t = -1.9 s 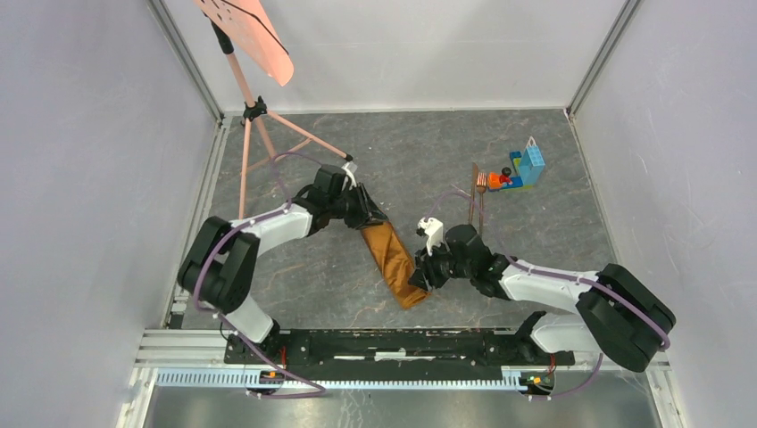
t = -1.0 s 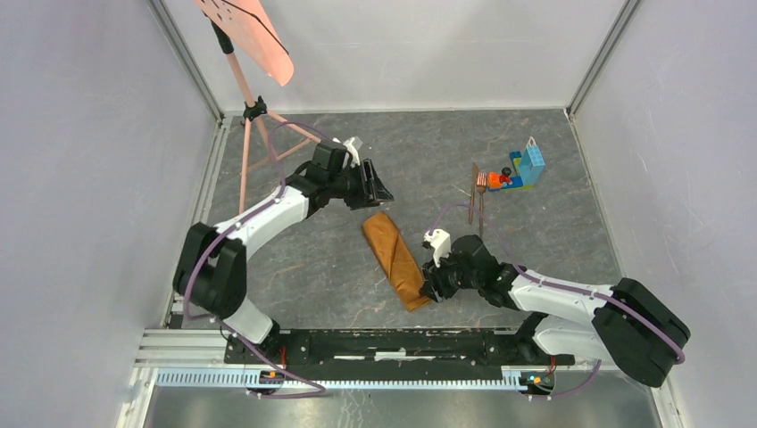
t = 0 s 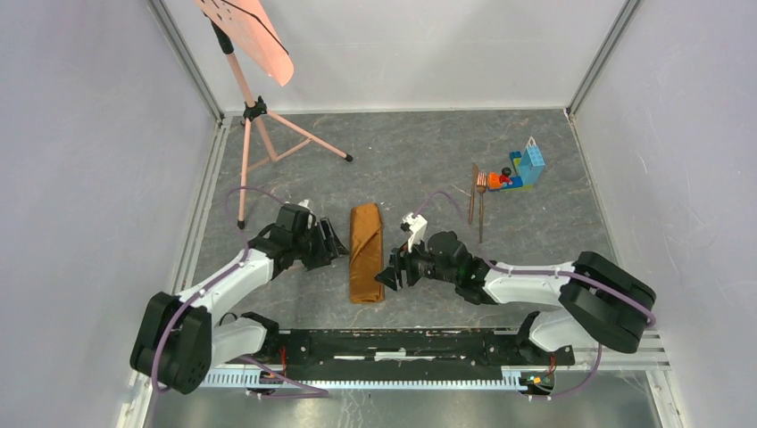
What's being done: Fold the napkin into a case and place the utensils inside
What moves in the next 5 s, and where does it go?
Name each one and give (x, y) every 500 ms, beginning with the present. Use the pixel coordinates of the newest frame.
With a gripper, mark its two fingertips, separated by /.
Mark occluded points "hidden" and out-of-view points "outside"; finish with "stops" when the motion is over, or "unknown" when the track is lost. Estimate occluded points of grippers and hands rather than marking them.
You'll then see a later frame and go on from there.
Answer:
copper knife: (472, 194) (472, 194) (472, 194) (471, 194) (470, 194) (466, 196) (444, 212) (420, 250) (395, 286) (392, 277) (390, 275)
robot's left gripper: (331, 261)/(348, 253) (347, 264)/(357, 259) (313, 247)/(334, 237) (320, 247)/(343, 239) (318, 250)/(339, 244) (316, 250)/(338, 244) (322, 250)/(344, 244) (335, 253)/(354, 249) (378, 276)/(385, 274) (383, 277)/(389, 277) (384, 276)/(389, 277)
robot's right gripper: (375, 277)/(388, 265) (379, 299)/(387, 291) (363, 288)/(377, 271) (449, 188)/(472, 185) (461, 197)/(479, 194) (464, 196)/(467, 195) (447, 217)/(447, 217) (427, 254)/(427, 254) (405, 272)/(405, 272) (395, 266)/(395, 266) (394, 267)/(394, 267)

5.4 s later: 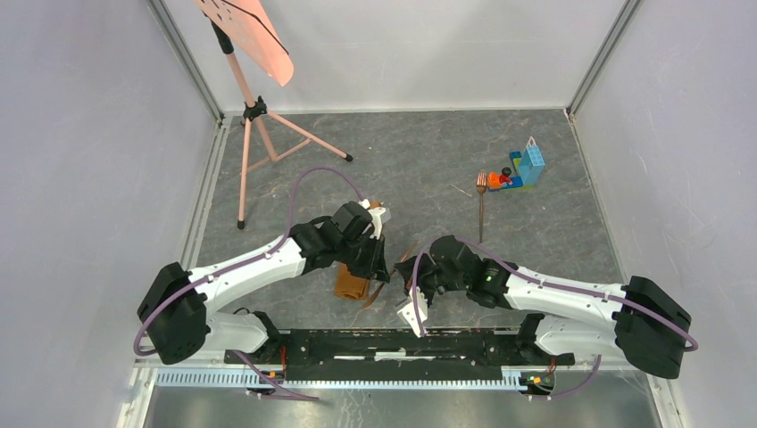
copper knife: (387, 279) (388, 279) (381, 281) (352, 290) (348, 288) (352, 280) (359, 266) (363, 255) stops
robot's left gripper: (387, 280)/(389, 280) (389, 280)/(391, 280) (385, 278)/(385, 278) (351, 282)/(351, 282) (348, 284)/(348, 284) (352, 277)/(352, 277) (360, 266)/(360, 266) (362, 254)/(362, 254) (366, 253)/(366, 253) (366, 253)/(371, 255) (339, 225)/(364, 228)
robot's right gripper: (394, 269)/(394, 269) (395, 270)/(395, 270) (395, 273)/(390, 265) (393, 266)/(402, 232) (397, 241)/(420, 223) (404, 236)/(427, 220) (410, 231)/(434, 214) (414, 233)/(438, 217) (414, 232)/(439, 217) (426, 227)/(454, 213) (471, 206)/(501, 200)

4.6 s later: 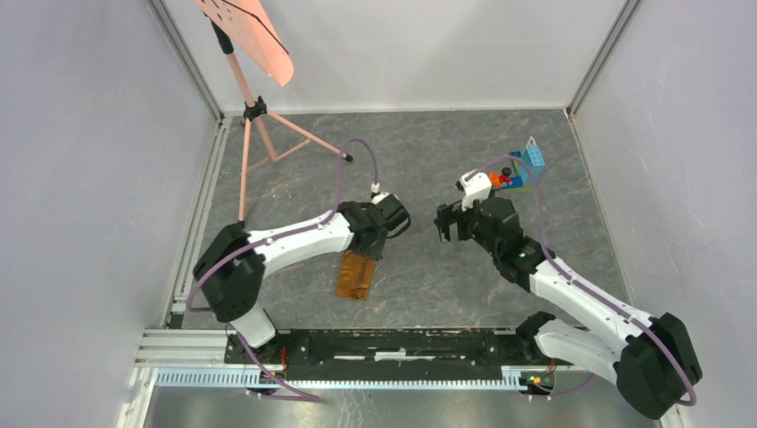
copper fork: hidden hidden (479, 208) (460, 216) (398, 271) (396, 290) (387, 289) (382, 289) (381, 290) stops
robot's left gripper: (364, 251)/(371, 253) (337, 229)/(361, 233) (326, 244)/(350, 249) (320, 238)/(343, 244) (363, 248)/(373, 270) (378, 263)/(381, 286) (381, 270)/(388, 283) (387, 284)/(389, 286) (387, 287)/(388, 288) stops
robot's right gripper: (437, 218)/(467, 205) (476, 209)/(503, 204) (479, 214)/(488, 212) (467, 218)/(467, 218) (406, 268)/(406, 268) (408, 285)/(408, 285) (397, 276)/(397, 276) stops

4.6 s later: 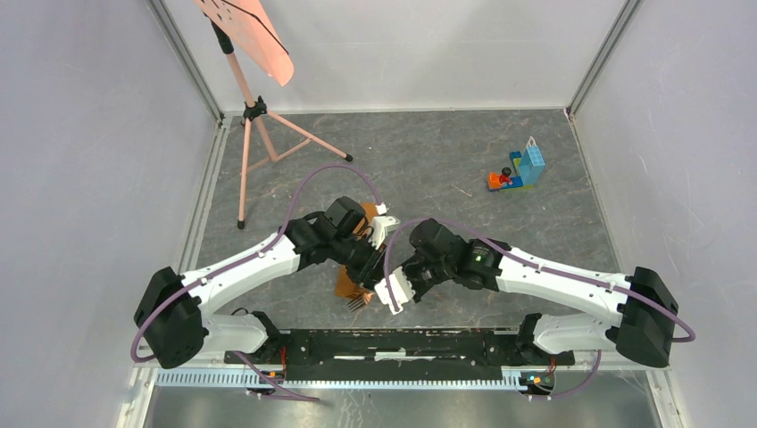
copper fork: (378, 291) (374, 291) (366, 287) (357, 280) (352, 274) (350, 272) (349, 275) (349, 278) (351, 275) (353, 268) (356, 258)
robot's left gripper: (386, 289)/(387, 291) (385, 292)/(385, 292) (381, 292)/(381, 292) (364, 281)/(364, 281) (355, 276)/(355, 276) (354, 277)/(354, 277) (352, 278)/(352, 278) (354, 280)/(354, 280) (357, 278)/(357, 278) (357, 274)/(357, 274) (362, 261)/(362, 261)
robot's right gripper: (395, 279)/(395, 279) (393, 281)/(393, 281) (391, 281)/(385, 269) (415, 242)/(422, 208) (410, 239)/(420, 205) stops

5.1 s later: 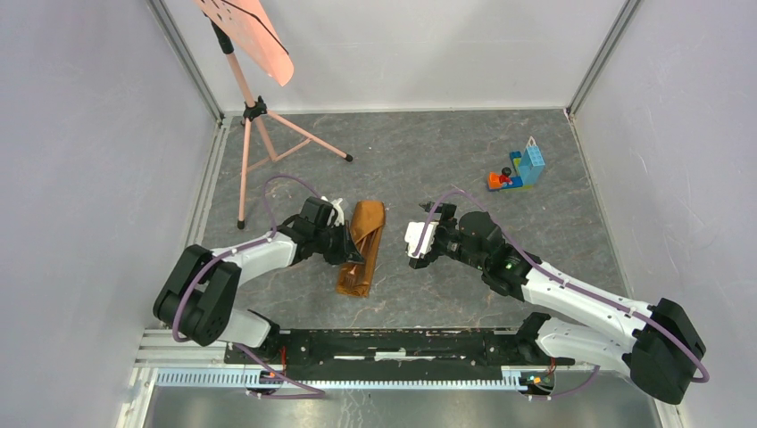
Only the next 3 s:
robot's left gripper: (363, 260)/(363, 260) (362, 257)/(362, 257) (364, 252)/(364, 252) (363, 251)/(365, 251) (354, 250)/(361, 249) (338, 217)/(353, 216) (281, 148)/(307, 153)
robot's right gripper: (409, 240)/(418, 206) (409, 240)/(418, 206) (408, 241)/(418, 206) (408, 241)/(418, 207) (407, 242)/(416, 207) (418, 219)/(441, 189) (488, 176)/(532, 158)

